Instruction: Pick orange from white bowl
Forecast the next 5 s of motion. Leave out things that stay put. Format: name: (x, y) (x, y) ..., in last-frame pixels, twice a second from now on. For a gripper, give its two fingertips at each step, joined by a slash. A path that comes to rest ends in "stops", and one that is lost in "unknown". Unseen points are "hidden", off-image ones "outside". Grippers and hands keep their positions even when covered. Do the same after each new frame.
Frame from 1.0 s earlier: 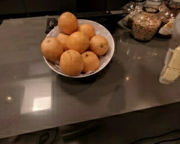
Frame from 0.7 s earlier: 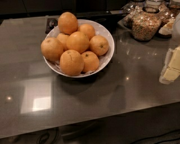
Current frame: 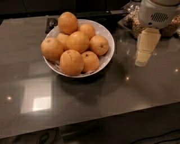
robot gripper with yellow fingers: (140, 65)/(140, 63) (131, 59)/(131, 57) (126, 56)/(126, 53) (118, 53)/(118, 51) (114, 53)/(114, 50) (110, 51)/(110, 48) (101, 46)/(101, 43) (94, 39)/(91, 25) (89, 37)/(85, 20) (88, 41)/(83, 23) (88, 43)/(82, 25)

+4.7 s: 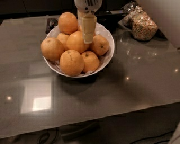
robot gripper with yellow fingers: (88, 43)/(82, 24) (88, 43)/(82, 25) (88, 44)/(81, 26) (88, 45)/(81, 27) (86, 47)/(80, 28) (85, 49)/(78, 31) (84, 52)/(77, 33) (84, 54)/(77, 35) (83, 54)/(77, 35) (82, 53)/(77, 35) (83, 51)/(78, 32)

